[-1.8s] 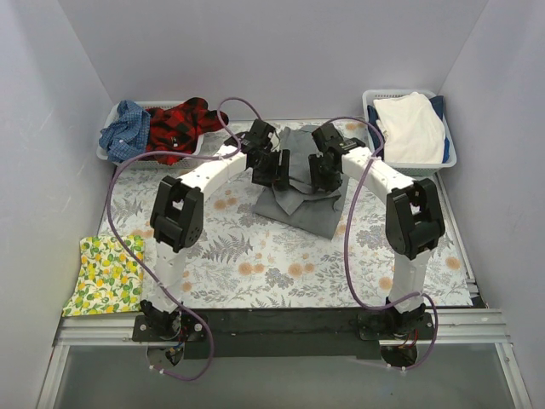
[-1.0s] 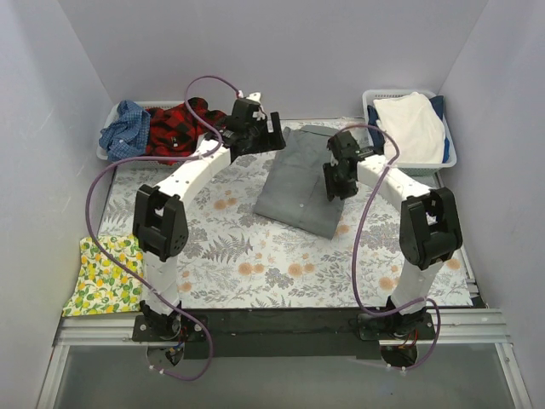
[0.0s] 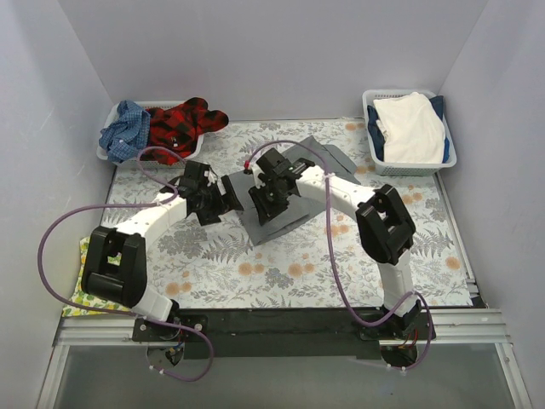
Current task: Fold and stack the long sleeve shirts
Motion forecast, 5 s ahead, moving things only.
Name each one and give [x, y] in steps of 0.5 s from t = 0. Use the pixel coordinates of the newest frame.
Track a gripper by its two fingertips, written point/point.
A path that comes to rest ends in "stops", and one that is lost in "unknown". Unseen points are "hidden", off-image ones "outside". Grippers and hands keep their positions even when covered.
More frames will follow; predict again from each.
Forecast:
grey long sleeve shirt: [291, 189] [289, 192] [287, 195] [285, 198] [272, 202] [260, 203] [258, 204] [260, 205] [262, 205] [262, 204] [262, 201]
robot's left gripper: [221, 219]/[243, 208] [234, 214]/[253, 201] [244, 208]/[246, 207] [238, 203]/[240, 202] [227, 193]/[230, 192] [207, 199]/[210, 198] [204, 199]/[206, 199] [211, 188]/[213, 187] [213, 188]/[215, 188] stops
robot's right gripper: [261, 223]/[267, 219] [284, 198]/[292, 195] [288, 185]/[295, 184] [286, 197]/[287, 197] [258, 216]/[261, 214] [302, 188]/[310, 187] [305, 205]/[311, 203] [320, 231]/[327, 230] [273, 175]/[279, 174] [256, 195]/[260, 194] [248, 190]/[251, 190]

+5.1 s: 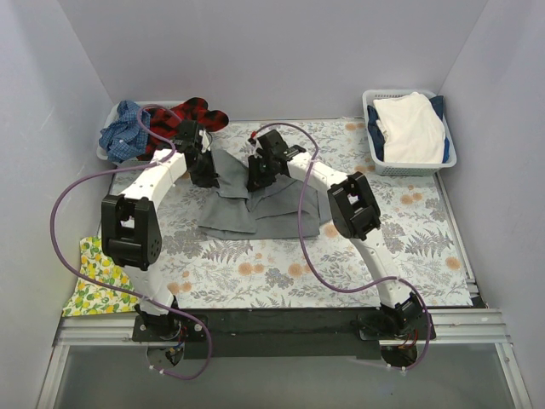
grey long sleeve shirt: [262, 200] [267, 195] [271, 193] [272, 194] [272, 195] [270, 196] [269, 197] [267, 198] [268, 196] [269, 197] [274, 201]
robot's left gripper: [217, 187]/[219, 186] [225, 177]/[227, 177] [235, 177]/[237, 177] [234, 173]/[236, 173] [231, 177]/[233, 177] [231, 178]/[234, 178] [230, 180]/[232, 180] [227, 181]/[230, 180] [226, 174]/[229, 173] [230, 172]/[233, 171] [264, 179]/[270, 178]
robot's right gripper: [248, 190]/[250, 189] [278, 174]/[282, 174] [326, 200]/[331, 200] [324, 204]/[328, 204] [289, 184]/[292, 183] [249, 213]/[251, 213] [265, 201]/[268, 200] [305, 187]/[309, 187] [324, 204]/[327, 204] [321, 207]/[324, 207] [317, 212]/[319, 212]

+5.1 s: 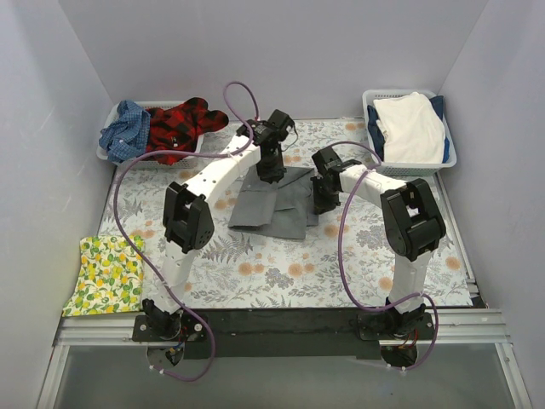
grey long sleeve shirt: [275, 202] [285, 205] [286, 203] [287, 201] [291, 205] [295, 209] [297, 215] [298, 218] [298, 219] [307, 223] [319, 228]
robot's left gripper: [271, 181]/[276, 181] [303, 186]/[315, 184] [275, 169]/[297, 164] [249, 176]/[270, 171] [248, 173]/[269, 169] [262, 167]/[283, 167] [291, 188]/[309, 192] [288, 188]/[307, 190] [255, 155]/[276, 153] [252, 160]/[274, 156] [261, 162]/[282, 159]
robot's right gripper: [316, 212]/[319, 212] [325, 216]/[328, 217] [314, 192]/[326, 194] [308, 202]/[311, 203] [309, 195]/[309, 195] [324, 216]/[325, 217] [329, 211]/[337, 213] [300, 209]/[308, 208] [268, 219]/[274, 217] [279, 234]/[285, 232] [321, 260]/[328, 258]

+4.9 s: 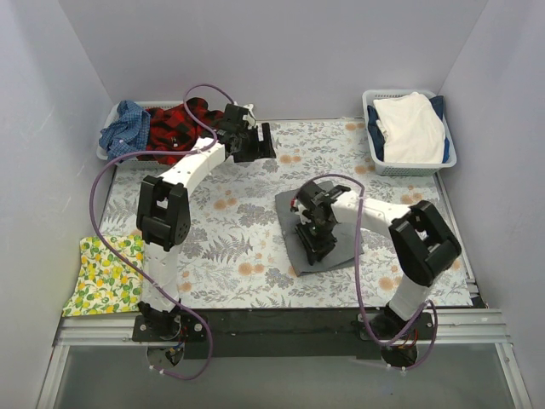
grey long sleeve shirt: [319, 228] [318, 228] [317, 228] [303, 218] [274, 201] [267, 197] [263, 197] [279, 203] [296, 208] [304, 206] [312, 204]
robot's left gripper: [255, 160]/[276, 156] [298, 183]/[317, 186] [307, 206]/[326, 209] [285, 189]/[306, 187] [239, 194]/[260, 185] [233, 192]/[256, 185] [224, 205]/[246, 200] [223, 195]/[246, 188] [202, 153]/[225, 139] [199, 150]/[221, 136] [183, 169]/[203, 154]
robot's right gripper: [310, 262]/[317, 259] [333, 239]/[342, 239] [354, 230]/[363, 232] [346, 227]/[361, 230] [316, 216]/[332, 222] [294, 192]/[309, 200] [287, 195]/[295, 199] [291, 200]/[291, 200] [334, 203]/[334, 203] [368, 144]/[368, 144] [296, 220]/[298, 215]

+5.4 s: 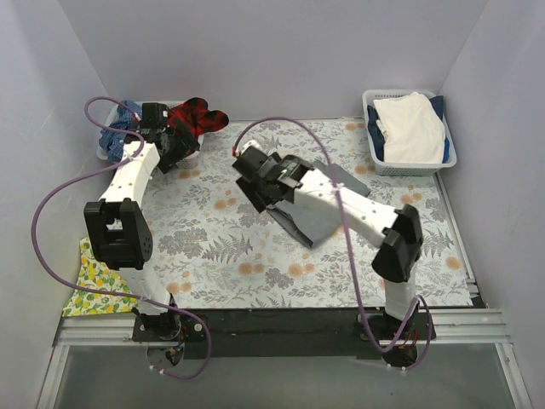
grey long sleeve shirt: [318, 203] [318, 204] [317, 206] [299, 210] [272, 216] [272, 216] [272, 216] [279, 218] [317, 222] [373, 215] [404, 216]
robot's left gripper: [178, 166]/[198, 149] [195, 180]/[216, 165] [203, 190]/[225, 176] [203, 190]/[225, 177] [206, 192]/[228, 179] stops
robot's right gripper: [265, 200]/[286, 185] [308, 191]/[332, 182] [311, 206]/[331, 198] [301, 226]/[322, 225] [263, 199]/[282, 206] [294, 184]/[316, 183] [309, 201]/[328, 199] [310, 211]/[310, 211] [367, 222]/[367, 222] [423, 219]/[423, 219] [444, 211]/[465, 217]

